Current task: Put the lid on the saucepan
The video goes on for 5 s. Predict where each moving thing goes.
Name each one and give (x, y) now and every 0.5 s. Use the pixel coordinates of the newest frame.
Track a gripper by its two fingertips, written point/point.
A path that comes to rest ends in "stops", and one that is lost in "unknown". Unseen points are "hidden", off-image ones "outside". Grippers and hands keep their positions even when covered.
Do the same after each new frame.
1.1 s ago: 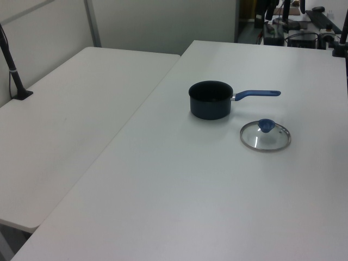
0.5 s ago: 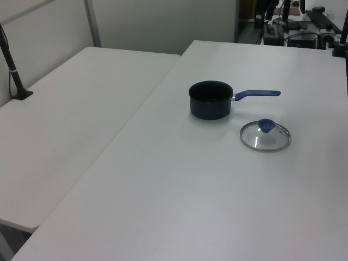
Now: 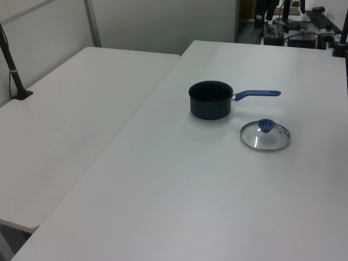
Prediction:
glass lid with blue knob: (265, 135) (265, 135) (265, 135) (265, 135) (265, 135) (265, 135) (264, 134) (273, 116) (264, 66) (233, 68) (217, 74)
gripper: (268, 21)/(259, 27) (272, 37)/(269, 45) (278, 78)/(276, 90) (275, 110)/(272, 123) (273, 115)/(267, 128) (269, 123)/(262, 135) (267, 124)/(262, 133) (275, 103)/(272, 112) (268, 55)/(262, 61) (240, 57)/(228, 62) (226, 66)/(212, 69)

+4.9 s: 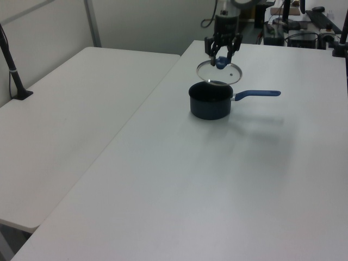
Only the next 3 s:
glass lid with blue knob: (219, 72) (209, 84) (208, 87) (210, 89) stops
gripper: (228, 63)/(214, 66) (217, 77)/(202, 79) (216, 79)/(202, 82) (219, 79)/(201, 83) (225, 69)/(204, 74) (256, 33)/(236, 38) (270, 27)/(260, 36)

